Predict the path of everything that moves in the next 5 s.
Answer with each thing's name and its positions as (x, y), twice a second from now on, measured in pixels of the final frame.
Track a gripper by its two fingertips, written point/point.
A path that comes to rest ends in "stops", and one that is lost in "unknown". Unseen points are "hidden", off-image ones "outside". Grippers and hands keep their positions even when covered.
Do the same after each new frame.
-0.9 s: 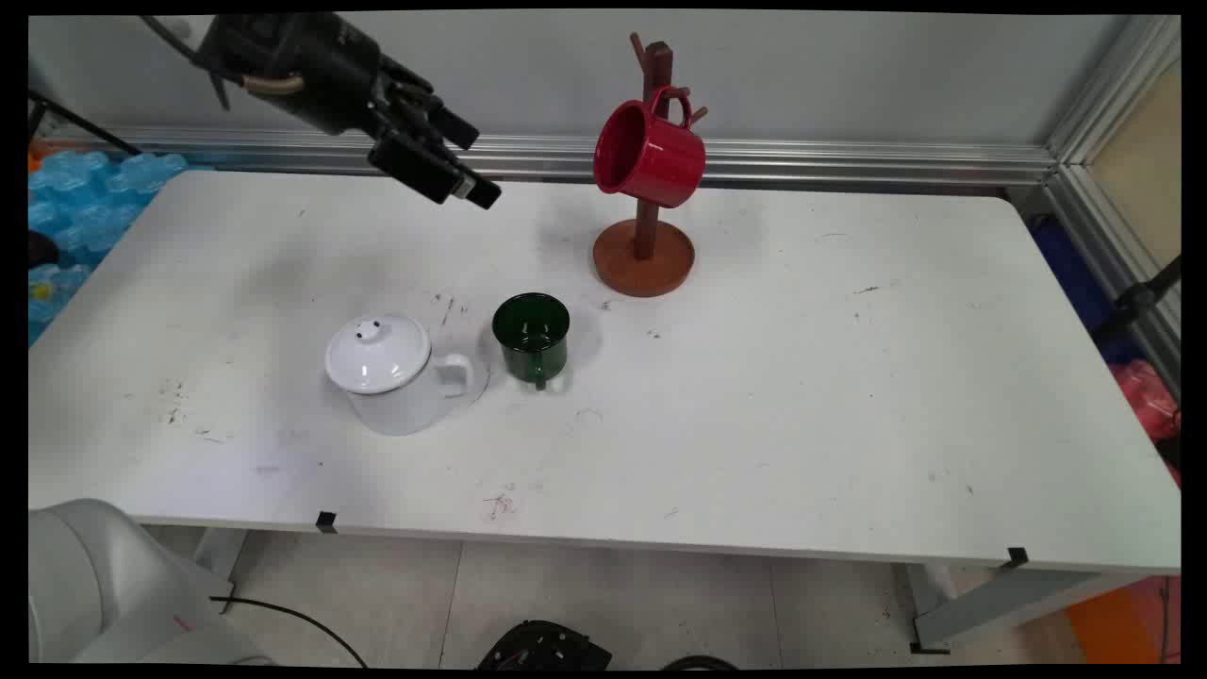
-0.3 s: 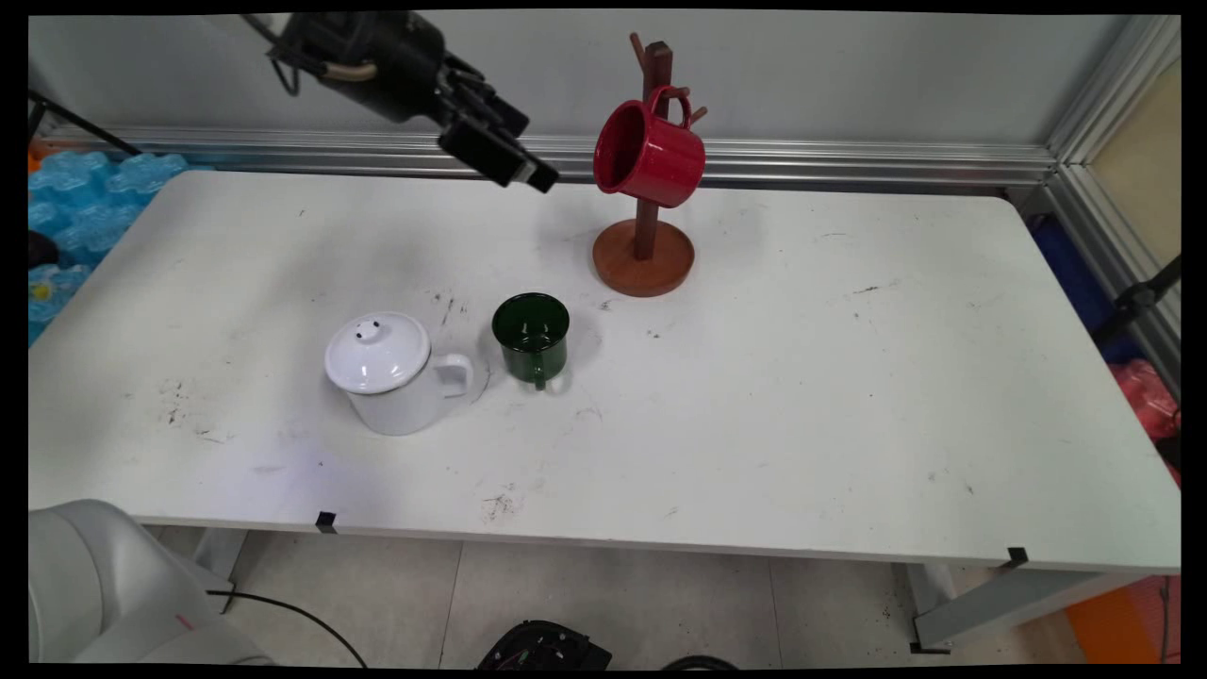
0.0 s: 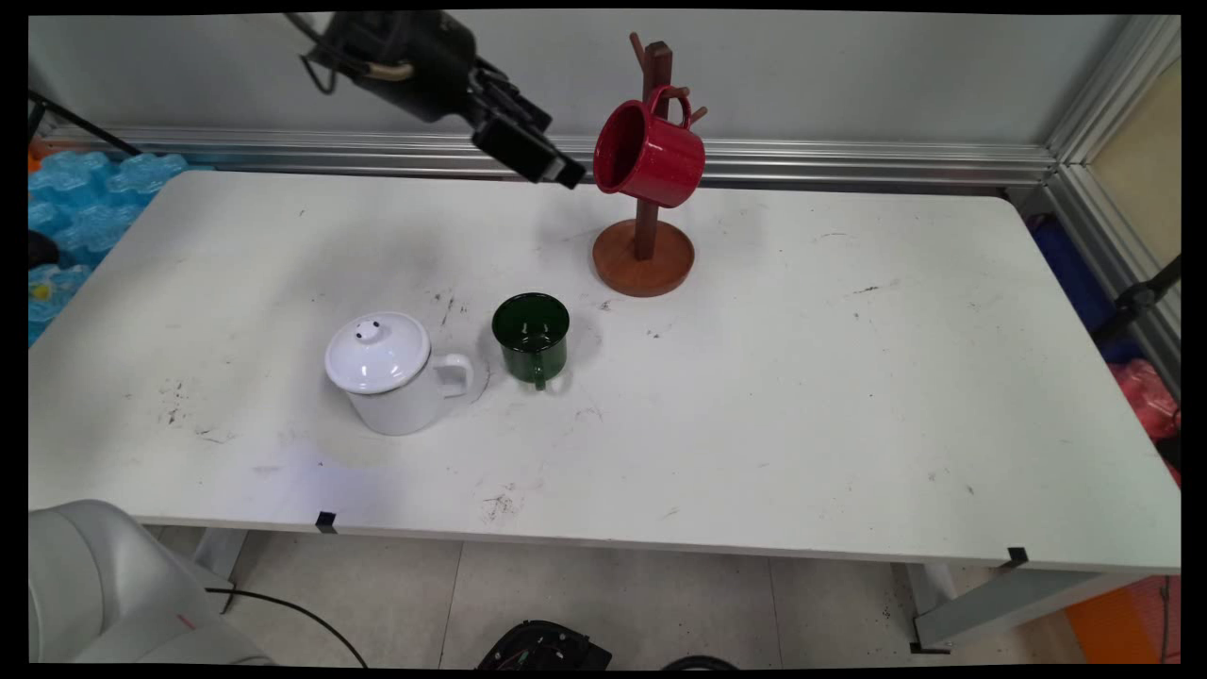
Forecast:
red mug: (651, 151) (651, 151) (651, 151) (651, 151) (651, 151) (654, 148) (659, 145) (669, 141) (681, 142) (673, 147) (612, 155)
black robot gripper: (579, 179)/(547, 124) (621, 182)/(595, 142) (657, 185)/(634, 156) (685, 188)/(657, 158) (696, 186)/(668, 156) (695, 179)/(673, 155) (691, 170)/(677, 156) (695, 162)/(686, 153) (711, 165)/(702, 155) (700, 172)/(691, 162) (633, 184)/(628, 173)

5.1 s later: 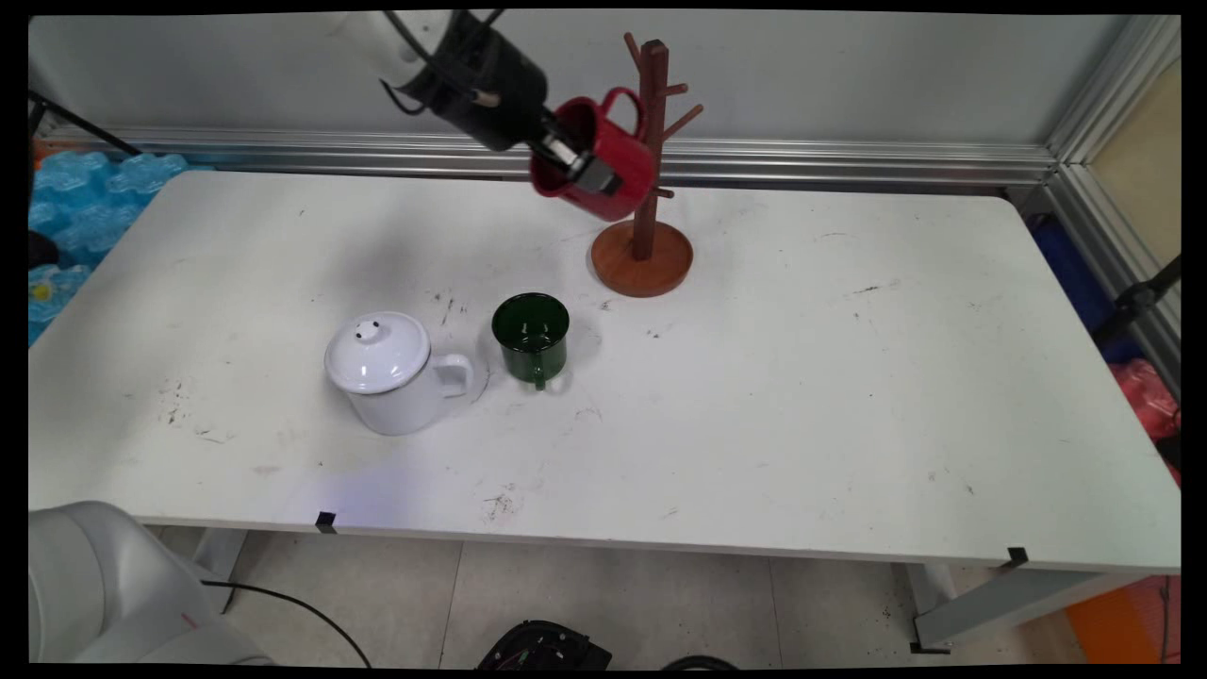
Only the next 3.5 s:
red mug: (596, 157) (529, 161) (485, 164) (467, 180) (468, 209) (473, 231) (471, 241) (469, 250)
black robot gripper: (615, 187)/(611, 175) (544, 193)/(543, 182) (494, 198)/(496, 187) (468, 216)/(475, 204) (458, 243)/(470, 230) (462, 261)/(471, 248) (461, 271)/(469, 257) (459, 280)/(465, 266)

